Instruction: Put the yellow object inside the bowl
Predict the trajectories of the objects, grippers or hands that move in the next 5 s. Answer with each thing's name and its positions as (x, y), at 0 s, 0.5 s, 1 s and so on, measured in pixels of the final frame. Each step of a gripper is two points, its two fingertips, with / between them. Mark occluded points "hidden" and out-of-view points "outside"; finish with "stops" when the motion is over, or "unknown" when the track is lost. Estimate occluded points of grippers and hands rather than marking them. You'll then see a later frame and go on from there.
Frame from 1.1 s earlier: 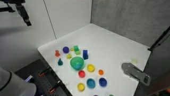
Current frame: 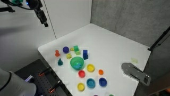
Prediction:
yellow spiky toy: (69, 56) (69, 56) (69, 56) (69, 56) (69, 56) (69, 56) (69, 56) (69, 56) (69, 54) (68, 51) (69, 49)
gripper: (46, 27)/(43, 24) (60, 34)/(55, 30) (67, 41)/(61, 37) (69, 48)/(64, 44) (69, 50)/(64, 46) (71, 55)/(66, 50) (71, 57)/(67, 52) (71, 57)/(66, 53) (71, 57)/(68, 54) (70, 51)/(68, 50) (70, 48)/(68, 47)

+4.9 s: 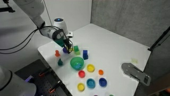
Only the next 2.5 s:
yellow spiky toy: (68, 49) (72, 51) (74, 58) (71, 69) (74, 66) (78, 61)
green bowl: (77, 63) (77, 63) (76, 64) (73, 68) (76, 64) (78, 63)
gripper: (69, 48)/(67, 47) (73, 51)/(71, 49) (77, 56)/(74, 52) (74, 54)/(70, 48) (70, 50)/(67, 44) (65, 45)/(62, 39)

